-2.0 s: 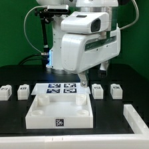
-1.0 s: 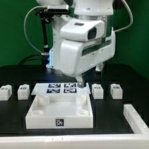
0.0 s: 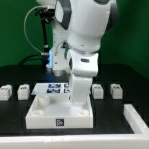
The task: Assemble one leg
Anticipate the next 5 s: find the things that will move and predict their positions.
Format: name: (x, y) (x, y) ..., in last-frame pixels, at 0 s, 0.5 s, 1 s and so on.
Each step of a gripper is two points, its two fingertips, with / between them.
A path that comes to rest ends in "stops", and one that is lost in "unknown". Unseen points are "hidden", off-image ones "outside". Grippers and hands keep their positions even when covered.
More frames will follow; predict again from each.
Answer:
white square tabletop: (60, 111) (60, 112) (60, 112) (65, 112) (69, 113) (95, 119) (100, 121) stops
gripper: (72, 100)/(70, 86) (66, 104)/(64, 90) (64, 102)/(63, 93) (64, 98)/(64, 96) (64, 98)/(64, 96) (89, 103)/(88, 101) (96, 107)/(96, 105) (96, 107)/(96, 104) (96, 113)/(96, 98) (96, 114)/(95, 97) (92, 91)/(98, 78)

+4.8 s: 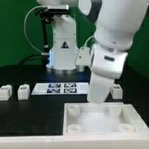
white table leg with tags: (116, 91) (116, 91) (116, 91) (116, 91) (116, 91) (116, 91) (116, 91) (117, 91) (119, 91) (119, 86) (118, 73)
gripper: (93, 100)/(95, 84) (100, 80)/(112, 73) (100, 77)/(119, 76) (112, 80)/(133, 82) (115, 83)/(136, 84) (114, 83)/(135, 84) (113, 87)/(134, 88) (113, 91)/(133, 92) (117, 91)/(129, 91) (119, 91)/(128, 91) (114, 74)/(124, 74)

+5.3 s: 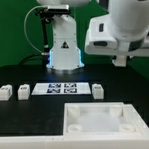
white table leg with tags: (119, 60) (120, 56) (120, 53) (127, 63) (133, 63) (142, 82) (134, 97) (131, 105) (129, 109) (128, 110) (126, 110)
gripper: (117, 60)/(127, 61) (107, 51)/(119, 50) (115, 43)/(128, 41) (121, 48)/(136, 46) (126, 49)/(140, 47) (135, 69)/outside (124, 84)/(138, 82) (123, 92)/(137, 90) (120, 97)/(134, 95) (118, 97)/(137, 95) (112, 98)/(143, 94)

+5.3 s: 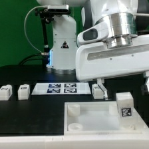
white table leg with tags: (125, 110) (125, 110) (125, 110) (126, 110) (127, 111) (127, 111) (128, 111) (128, 112) stops
gripper: (112, 98)/(143, 94) (107, 98)/(138, 94) (107, 108)/(138, 104) (117, 107)/(131, 107) (120, 106)/(132, 110) (122, 105)/(127, 110) (122, 103)/(142, 112) (116, 106)/(147, 109) (124, 108)/(145, 107) (125, 108)/(139, 110) (132, 109)/(140, 113)

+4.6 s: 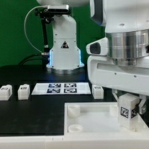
gripper: (126, 108)/(138, 111) (133, 109)/(140, 113) (124, 106)/outside (118, 110)/outside (113, 113)/(144, 109) (117, 111)/(137, 111) (121, 108)/(135, 114) (127, 108)/(129, 115) (130, 107)/(129, 116) (123, 105)/(142, 115) (119, 109)/outside

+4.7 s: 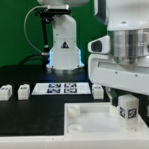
gripper: (119, 106)/(145, 114) (116, 111)/(147, 110) (111, 113)/(138, 110) (119, 112)/(133, 113) (123, 110)/(132, 115) (133, 111)/(134, 116) (124, 110)/(146, 117) (120, 110)/outside (123, 110)/(141, 112) (121, 110)/(129, 114) (127, 110)/(127, 115)

